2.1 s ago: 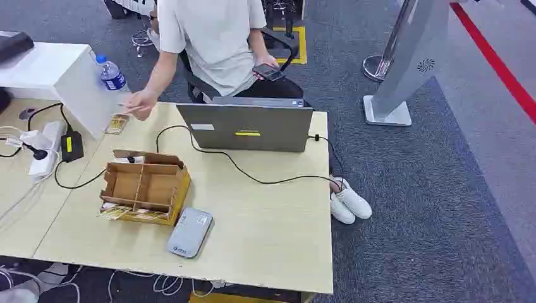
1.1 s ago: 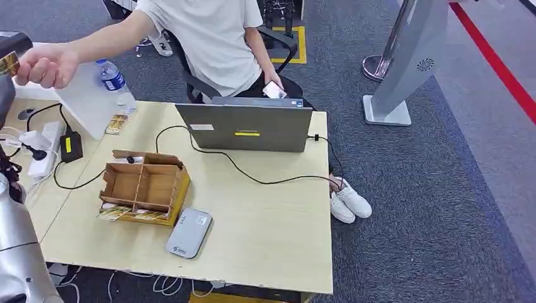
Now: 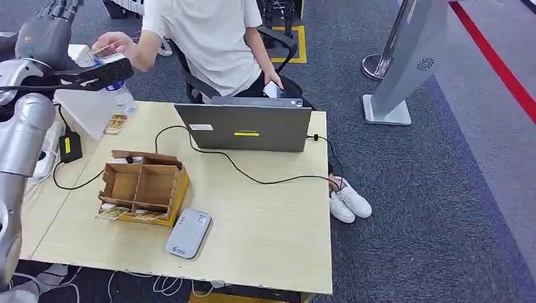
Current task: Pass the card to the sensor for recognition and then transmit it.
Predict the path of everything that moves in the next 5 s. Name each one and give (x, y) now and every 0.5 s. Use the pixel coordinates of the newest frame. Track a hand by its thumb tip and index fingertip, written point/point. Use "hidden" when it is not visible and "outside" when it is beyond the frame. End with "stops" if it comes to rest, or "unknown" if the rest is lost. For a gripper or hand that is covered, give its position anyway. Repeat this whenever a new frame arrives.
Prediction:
gold printed card: (104, 49) (92, 70) (85, 62) (98, 67) (133, 115) (165, 173) (188, 212) (188, 228) (179, 216) (146, 160) (113, 105)
robot hand: (84, 69)/(81, 0) (82, 79)/(80, 19) (83, 64)/(85, 54) (95, 73)/(95, 60) (123, 120)/(127, 110) (153, 179)/(159, 168) (178, 213)/(183, 204) (181, 229)/(188, 221) (172, 216)/(177, 209) (140, 163)/(143, 155) (109, 110)/(109, 102)
human hand on the left: (95, 47)/(97, 54) (89, 64)/(90, 69) (92, 62)/(90, 71) (100, 64)/(101, 76) (162, 98)/(160, 107) (171, 106)/(167, 116) (172, 106)/(169, 116) (168, 104)/(167, 114) (152, 92)/(156, 104) (130, 82)/(134, 93) (109, 73)/(112, 83)

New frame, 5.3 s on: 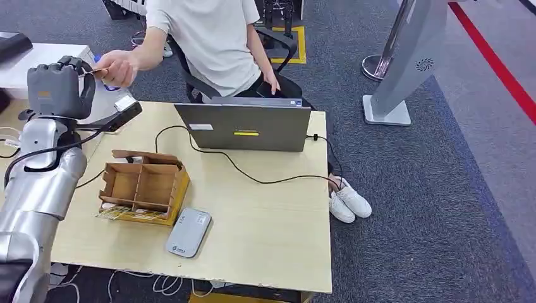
gold printed card: (93, 72) (114, 78) (131, 82) hidden hidden hidden hidden hidden hidden hidden hidden
robot hand: (90, 78)/(88, 69) (104, 90)/(90, 56) (118, 106)/(97, 51) (125, 147)/(123, 95) (111, 215)/(133, 176) (129, 225)/(148, 183) (148, 234)/(163, 190) (152, 234)/(164, 189) (153, 232)/(163, 186) (154, 230)/(161, 183) (144, 220)/(146, 176)
human hand on the left: (96, 67)/(99, 76) (117, 73)/(115, 76) (146, 83)/(140, 84) (193, 102)/(186, 113) stops
background human hand: outside outside outside outside (111, 18)/(104, 24) (105, 20)/(98, 26) (98, 23)/(92, 28) (103, 22)/(97, 27) (110, 20)/(104, 26) (116, 18)/(112, 24) (120, 20)/(115, 26)

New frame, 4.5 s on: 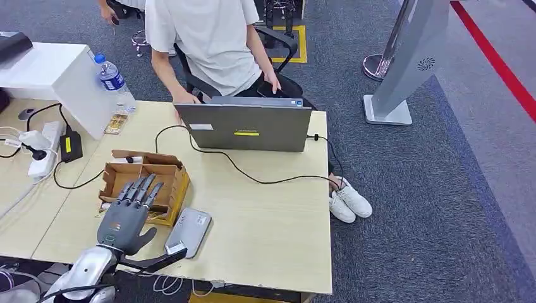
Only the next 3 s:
gold printed card: (150, 215) (150, 215) (151, 212) (150, 208) (148, 205) (130, 137) (111, 69)
robot hand: (154, 230)/(161, 183) (144, 220)/(146, 176) (143, 213)/(145, 192) (139, 209)/(142, 201) (137, 206)/(138, 198) (113, 142)/(115, 133) (90, 77)/(93, 69)
human hand on the left: (196, 102)/(188, 113) (196, 102)/(188, 113) (196, 102)/(188, 113) (196, 102)/(188, 113) (196, 102)/(188, 113) (153, 94)/(156, 110) (110, 86)/(124, 106)

